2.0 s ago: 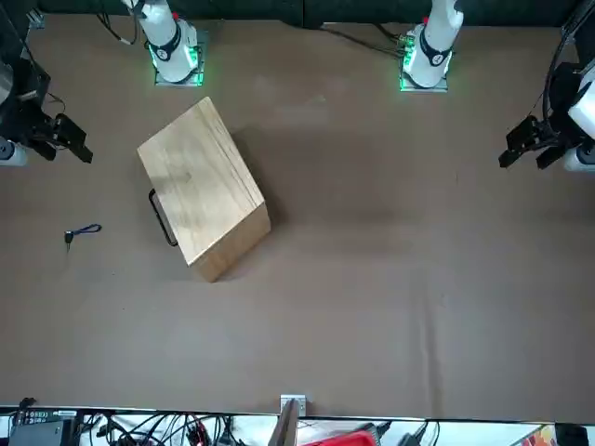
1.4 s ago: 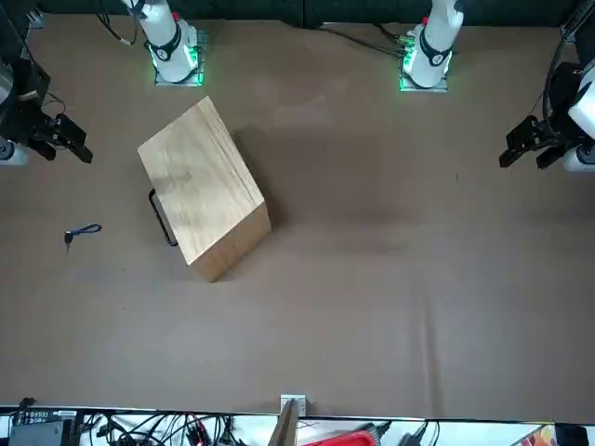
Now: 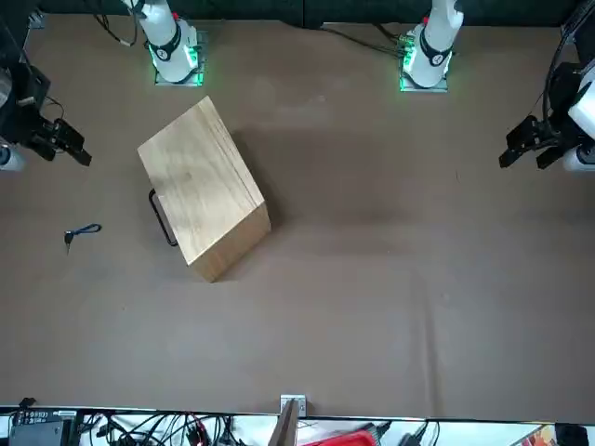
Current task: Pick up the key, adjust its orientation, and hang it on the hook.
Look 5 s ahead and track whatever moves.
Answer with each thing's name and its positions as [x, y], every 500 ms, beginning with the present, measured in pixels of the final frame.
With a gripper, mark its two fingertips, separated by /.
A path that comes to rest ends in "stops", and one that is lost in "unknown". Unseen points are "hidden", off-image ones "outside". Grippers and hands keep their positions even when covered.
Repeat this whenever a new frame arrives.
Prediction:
left gripper: [88, 163]/[50, 158] [67, 183]/[45, 180] [55, 188]/[41, 198] [45, 190]/[36, 215] [42, 197]/[37, 233] [68, 212]/[63, 244] [86, 212]/[81, 242] [92, 215]/[88, 244] [99, 217]/[96, 245] [99, 229]/[97, 239] [97, 230]/[95, 237]

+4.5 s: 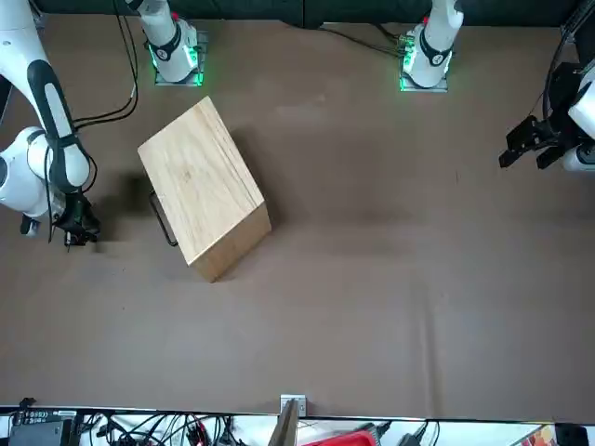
key with blue lanyard: [80, 235] [77, 237] [72, 239] [66, 241] [64, 246] [68, 253] [82, 258] [107, 264] [131, 272] [154, 275] [169, 271]
left gripper: [99, 229]/[97, 239] [97, 230]/[95, 237] [92, 228]/[90, 235] [87, 226]/[85, 232] [84, 228]/[82, 233] [86, 229]/[83, 235] [91, 229]/[89, 235] [107, 235]/[104, 241] [124, 245]/[121, 251] [143, 252]/[140, 258] [156, 254]/[153, 260]

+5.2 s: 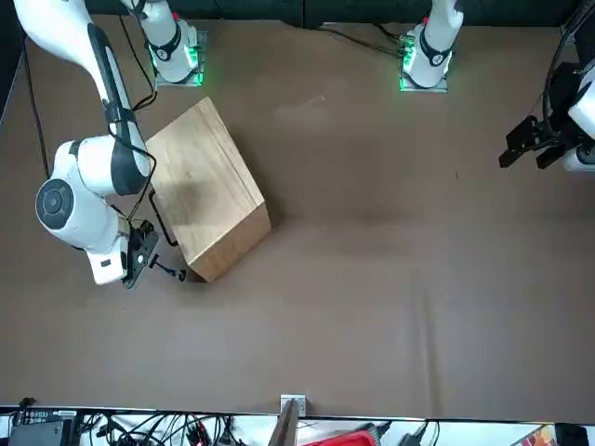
key with blue lanyard: [171, 269] [171, 269] [173, 269] [177, 269] [178, 269] [178, 267] stops
left gripper: [157, 255]/[154, 260] [157, 255]/[154, 260] [159, 254]/[157, 259] [163, 254]/[160, 259] [164, 253]/[162, 259] [165, 252]/[162, 257] [165, 250]/[162, 256] [167, 248]/[164, 253] stops

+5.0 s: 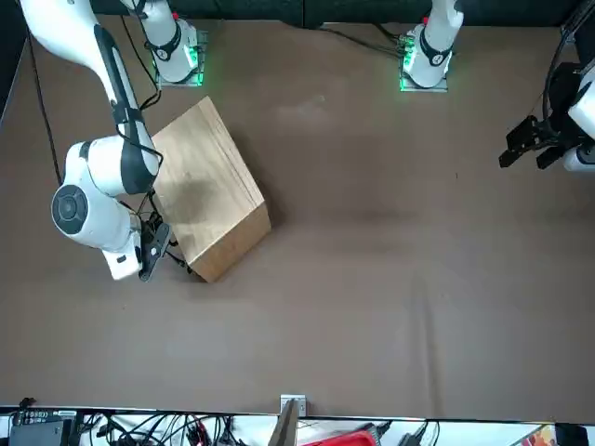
key with blue lanyard: [181, 263] [181, 263] [181, 263] [187, 268] [192, 271] stops
left gripper: [168, 246]/[165, 252] [168, 245]/[165, 252] [171, 241]/[162, 257] [167, 238]/[154, 266] [162, 239]/[146, 274] [144, 236]/[123, 269] [121, 226]/[90, 251] [100, 207]/[65, 218] [84, 180]/[46, 178] [79, 164]/[41, 160] [80, 162]/[42, 158]

